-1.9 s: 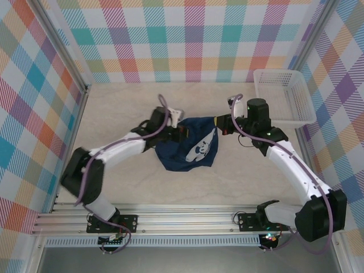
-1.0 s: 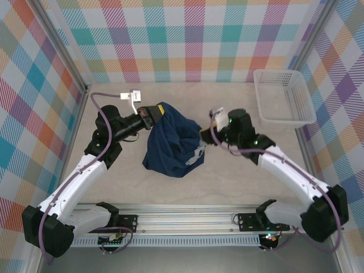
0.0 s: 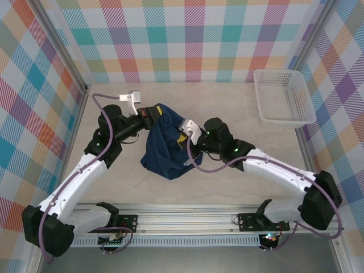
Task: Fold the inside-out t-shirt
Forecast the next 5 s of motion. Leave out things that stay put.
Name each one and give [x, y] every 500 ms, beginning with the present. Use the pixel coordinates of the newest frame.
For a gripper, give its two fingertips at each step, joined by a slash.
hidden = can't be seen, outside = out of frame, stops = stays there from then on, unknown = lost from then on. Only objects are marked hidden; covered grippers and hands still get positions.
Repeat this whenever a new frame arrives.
navy blue t-shirt: [171, 144] [176, 147] [176, 146] [177, 139] [184, 122] [206, 124] [208, 141] [206, 152] [205, 151] [207, 150] [208, 150]
robot's left gripper: [161, 107]/[161, 107] [151, 118]/[159, 116] [167, 142]/[176, 144] [166, 124]/[166, 124] [170, 105]/[170, 105] [197, 117]/[197, 117] [168, 158]/[168, 158] [151, 156]/[163, 156] [169, 156]/[178, 160] [175, 158]/[175, 158] [174, 152]/[175, 152]
robot's right gripper: [179, 139]/[179, 139] [188, 109]/[188, 109] [190, 108]/[191, 108] [202, 106]/[202, 106] [228, 73]/[228, 73] [227, 29]/[227, 29] [158, 116]/[164, 113] [194, 153]/[203, 151] [203, 159]/[204, 159] [218, 152]/[218, 152] [197, 153]/[206, 148]

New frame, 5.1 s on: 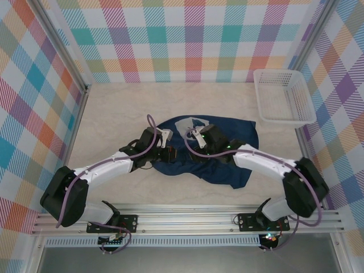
robot's left gripper: [175, 153]/[175, 153] [174, 153]/[174, 153] [166, 152]/[166, 152] [161, 147]/[170, 149] [173, 155]/[179, 158] [183, 145]/[185, 146] [185, 147]/[185, 147] [181, 148]/[182, 148] [178, 146]/[178, 146] [161, 141]/[169, 142] [169, 153]/[175, 155]
robot's right gripper: [193, 153]/[201, 148] [190, 154]/[191, 153] [191, 145]/[191, 145] [190, 144]/[191, 144] [191, 142]/[191, 143] [192, 144]/[192, 144] [199, 141]/[201, 141] [189, 159]/[197, 151] [191, 153]/[191, 153] [187, 150]/[187, 150] [187, 147]/[187, 147]

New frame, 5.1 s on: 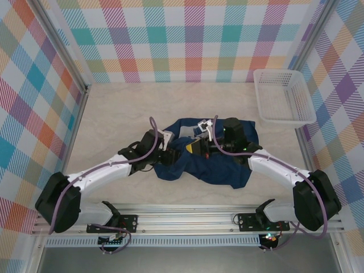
robot's left gripper: [171, 154]/[177, 155] [171, 142]/[171, 142] [169, 144]/[169, 144] [170, 145]/[171, 145] [167, 144]/[167, 144] [155, 147]/[162, 148] [181, 157]/[184, 160] [180, 150]/[185, 152] [182, 146]/[187, 147] [184, 143]/[184, 143] [181, 136]/[181, 136]
robot's right gripper: [187, 148]/[187, 147] [201, 141]/[201, 141] [196, 148]/[201, 145] [189, 154]/[196, 144] [186, 147]/[186, 147] [183, 138]/[183, 138] [184, 137]/[184, 137] [185, 135]/[186, 135] [185, 134]/[186, 134] [190, 134]/[191, 135] [185, 146]/[189, 141]

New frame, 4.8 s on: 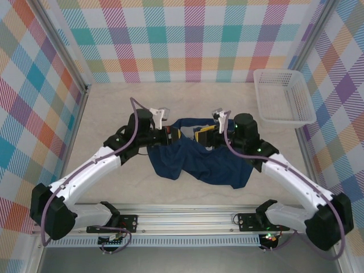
robot's left gripper: [180, 134]/[180, 134] [182, 138]/[182, 138] [182, 138]/[183, 138] [182, 137]/[182, 137] [173, 133]/[178, 131] [175, 144]/[180, 144] [181, 135]/[187, 136] [188, 134]/[191, 134] [183, 133]/[183, 133] [179, 141]/[180, 141] [182, 140]/[182, 140]
robot's right gripper: [195, 134]/[200, 131] [176, 154]/[180, 149] [176, 148]/[179, 144] [182, 146]/[182, 146] [188, 141]/[189, 140] [193, 128]/[193, 128] [192, 125]/[192, 125] [191, 127]/[191, 127] [201, 125]/[201, 125] [208, 120]/[208, 120] [207, 125]/[207, 125]

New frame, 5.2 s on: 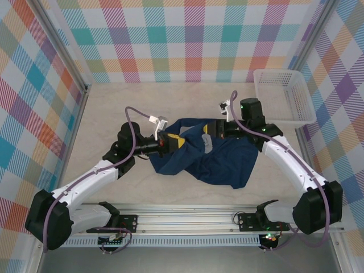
robot's left gripper: [183, 140]/[183, 140] [183, 142]/[183, 142] [178, 139]/[178, 139] [160, 142]/[167, 143] [167, 145]/[173, 144] [177, 139]/[177, 139] [178, 145]/[178, 146] [178, 146]/[178, 146] [178, 147]/[178, 147] [176, 146]/[176, 146] [168, 144]/[173, 147]
robot's right gripper: [204, 129]/[206, 129] [194, 146]/[201, 134] [188, 142]/[188, 142] [179, 139]/[179, 139] [179, 139]/[179, 139] [189, 137]/[189, 137] [192, 144]/[197, 141] [189, 148]/[192, 146] [185, 142]/[187, 141] [188, 138]/[188, 138] [185, 135]/[185, 135]

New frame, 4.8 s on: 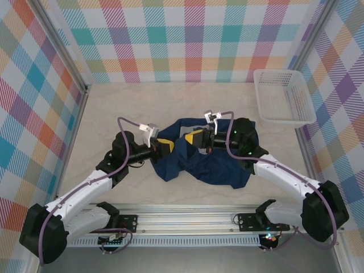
robot's left gripper: [172, 143]/[173, 144] [171, 143]/[180, 150] [185, 142]/[185, 142] [181, 144]/[181, 144] [176, 145]/[177, 145] [165, 148]/[173, 152] [172, 140]/[180, 145] [177, 136]/[177, 136] [181, 168]/[181, 168] [170, 154]/[180, 158] [146, 135]/[159, 132]
robot's right gripper: [187, 136]/[187, 136] [183, 132]/[183, 132] [186, 131]/[187, 131] [194, 140]/[200, 136] [197, 143]/[197, 143] [196, 144]/[196, 144] [195, 144]/[196, 144] [208, 142]/[208, 142] [216, 150]/[218, 149] [209, 148]/[219, 146] [192, 119]/[205, 117]

